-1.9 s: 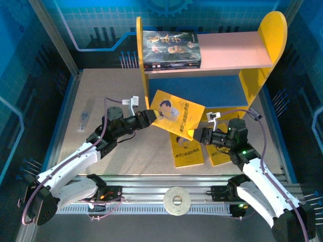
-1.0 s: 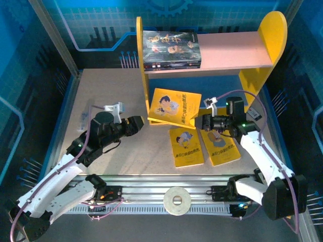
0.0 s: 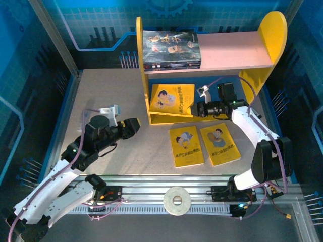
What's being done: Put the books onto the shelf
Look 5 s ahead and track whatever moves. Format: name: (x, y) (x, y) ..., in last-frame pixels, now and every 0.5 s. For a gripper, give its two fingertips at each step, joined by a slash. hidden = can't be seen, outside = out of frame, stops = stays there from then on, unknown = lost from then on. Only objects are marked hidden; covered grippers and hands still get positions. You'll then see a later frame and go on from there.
robot's left gripper: (130, 122)/(139, 121) (130, 123)/(139, 121) (130, 123)/(138, 121) (129, 123)/(138, 122) (129, 123)/(137, 122) (129, 123)/(137, 122) (128, 124)/(137, 122) (128, 124)/(136, 122) (142, 130)/(152, 129) (152, 122)/(164, 121) (164, 116)/(177, 116)
robot's right gripper: (188, 111)/(189, 110) (188, 106)/(189, 106) (186, 103)/(189, 103) (186, 101)/(189, 102) (186, 100)/(188, 101) (186, 100)/(188, 100) (184, 100)/(190, 100) (188, 99)/(195, 100) (185, 100)/(192, 100) stops

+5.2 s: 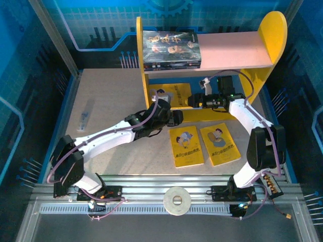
robot's left gripper: (167, 115)/(180, 115) (166, 113)/(179, 112) (165, 111)/(177, 110) (164, 111)/(176, 110) (164, 112)/(176, 110) stops

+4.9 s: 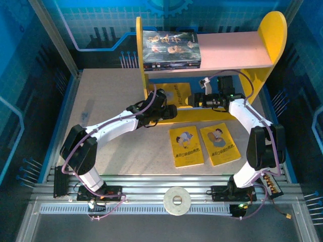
yellow book with two cartoon figures: (186, 147) (186, 147) (186, 147) (186, 147) (186, 147) (186, 147) (186, 147) (186, 147) (182, 146) (178, 146) (176, 146)
robot's left gripper: (162, 112)/(174, 111) (163, 110)/(174, 109) (163, 110)/(174, 109) (162, 110)/(174, 109) (162, 110)/(174, 109) (161, 110)/(173, 109) (138, 123)/(151, 122) (134, 144)/(146, 142) (148, 148)/(159, 147) (150, 150)/(161, 149) (150, 151)/(161, 149)
robot's right gripper: (186, 101)/(192, 102) (186, 101)/(192, 101) (186, 101)/(193, 101) (187, 104)/(194, 104) (186, 105)/(193, 105) (187, 106)/(195, 106) (196, 119)/(205, 119) (195, 142)/(204, 143) (193, 146)/(202, 147) (183, 148)/(191, 148) (185, 143)/(194, 142)

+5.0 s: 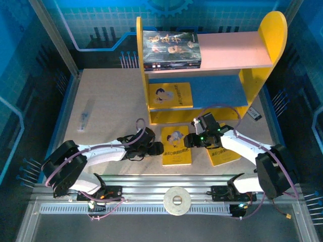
yellow book with two cartoon figures: (176, 146) (176, 146) (170, 146) (165, 147) (163, 147) (163, 145) (161, 144) (159, 142) (160, 142) (143, 129) (125, 115)
robot's left gripper: (150, 151)/(161, 149) (150, 151)/(161, 149) (150, 151)/(162, 149) (151, 151)/(162, 149) (149, 151)/(160, 150) (151, 148)/(160, 147) (156, 144)/(163, 143) (152, 141)/(159, 140) (154, 141)/(155, 141) (138, 138)/(140, 138) (120, 120)/(122, 120)
robot's right gripper: (185, 143)/(194, 142) (187, 145)/(192, 144) (180, 146)/(183, 146) (174, 146)/(176, 146) (172, 146)/(174, 146) (172, 146)/(174, 146) (170, 148)/(172, 148) (170, 150)/(173, 150) (168, 149)/(174, 148) (166, 143)/(173, 141) (151, 145)/(159, 143)

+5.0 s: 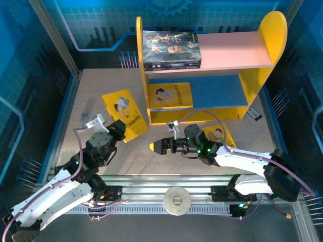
yellow book with two cartoon figures: (125, 115) (134, 108) (133, 109) (136, 111) (138, 112) (144, 113) (155, 116) (165, 126) (168, 132) (167, 131) (168, 127)
robot's left gripper: (120, 120)/(122, 119) (129, 115)/(130, 114) (130, 116)/(131, 115) (131, 119)/(133, 118) (135, 119)/(136, 119) (135, 118)/(136, 117) (128, 121)/(134, 120) (115, 114)/(126, 112) (131, 116)/(142, 117) (144, 123)/(151, 125) (146, 125)/(152, 126)
robot's right gripper: (151, 145)/(159, 143) (146, 139)/(151, 139) (142, 137)/(145, 138) (147, 136)/(148, 138) (147, 133)/(148, 133) (152, 130)/(152, 130) (163, 134)/(164, 133) (184, 142)/(185, 141) (184, 147)/(185, 146) (185, 144)/(185, 143) (185, 142)/(185, 141)

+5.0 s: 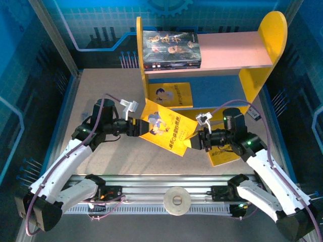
yellow book with two cartoon figures: (168, 127) (169, 125) (170, 126) (168, 117) (172, 117) (175, 113) (179, 108) (181, 102) (179, 96) (176, 95) (173, 93)
robot's left gripper: (146, 125)/(152, 126) (149, 125)/(152, 126) (151, 126)/(152, 126) (151, 120)/(152, 120) (155, 121)/(156, 121) (157, 121)/(158, 121) (153, 121)/(158, 120) (143, 124)/(150, 123) (141, 126)/(148, 125) stops
robot's right gripper: (185, 142)/(185, 141) (186, 138)/(187, 138) (186, 137)/(187, 137) (186, 137)/(190, 138) (186, 132)/(188, 134) (190, 130)/(190, 130) (199, 122)/(200, 122) (197, 112)/(198, 112) (195, 106)/(196, 106) (193, 103)/(193, 103) (188, 99)/(189, 99)

